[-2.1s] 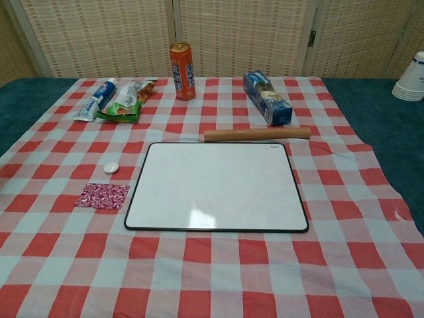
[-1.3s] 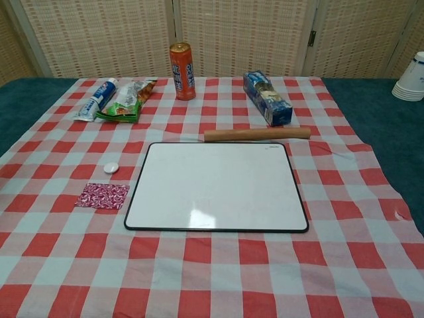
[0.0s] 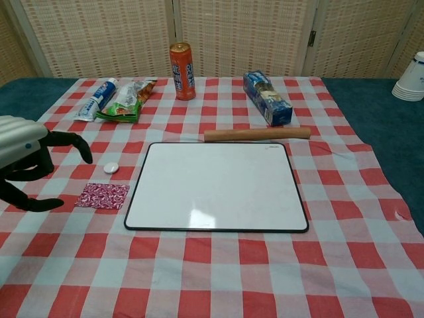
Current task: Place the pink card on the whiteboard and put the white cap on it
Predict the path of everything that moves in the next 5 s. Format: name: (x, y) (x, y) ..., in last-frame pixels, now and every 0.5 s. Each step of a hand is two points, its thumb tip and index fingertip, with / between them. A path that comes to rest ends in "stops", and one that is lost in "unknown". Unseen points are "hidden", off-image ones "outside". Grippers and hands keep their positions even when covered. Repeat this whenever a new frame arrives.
pink patterned card: (103, 196) (103, 196) (103, 196) (103, 196) (103, 196) (103, 196) (103, 196) (102, 196) (101, 197) (115, 189) (155, 178)
robot hand: (63, 202)/(90, 162) (93, 196)/(110, 162) (99, 205)/(115, 172) (99, 211)/(115, 180) (103, 210)/(119, 180) (105, 209)/(122, 178) (104, 211)/(122, 179) (104, 212)/(119, 182) (103, 211)/(116, 184) (115, 204)/(129, 177) (155, 193)/(169, 166)

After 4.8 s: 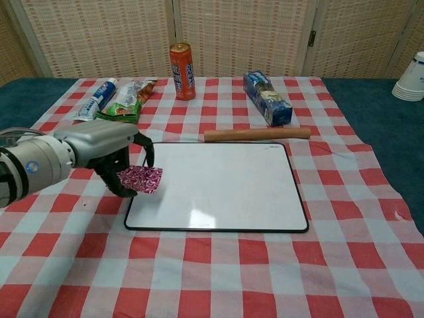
pink patterned card: (137, 178) (182, 177) (201, 177) stops
robot hand: (136, 193)/(150, 166) (184, 192)/(196, 166) (203, 189)/(216, 162) (186, 178)/(200, 149) (148, 169)/(160, 144) (116, 172)/(125, 153) (114, 173)/(122, 154) (113, 175)/(121, 157) (112, 176)/(118, 159) (111, 177)/(115, 162) (111, 176)/(113, 163)

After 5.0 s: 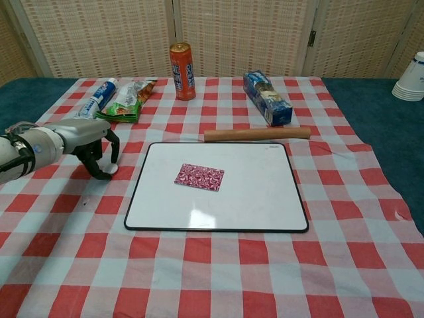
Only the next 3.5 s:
round white cap: (111, 168) (114, 162) (174, 160) (198, 166) (208, 167) (208, 168) (208, 174) (208, 174)
robot hand: (111, 176)/(113, 163) (114, 169)/(118, 155) (173, 169)/(178, 153) (197, 175)/(201, 159) (208, 175)/(211, 160) (207, 175)/(211, 160) (199, 167)/(204, 150) (172, 143)/(176, 124)

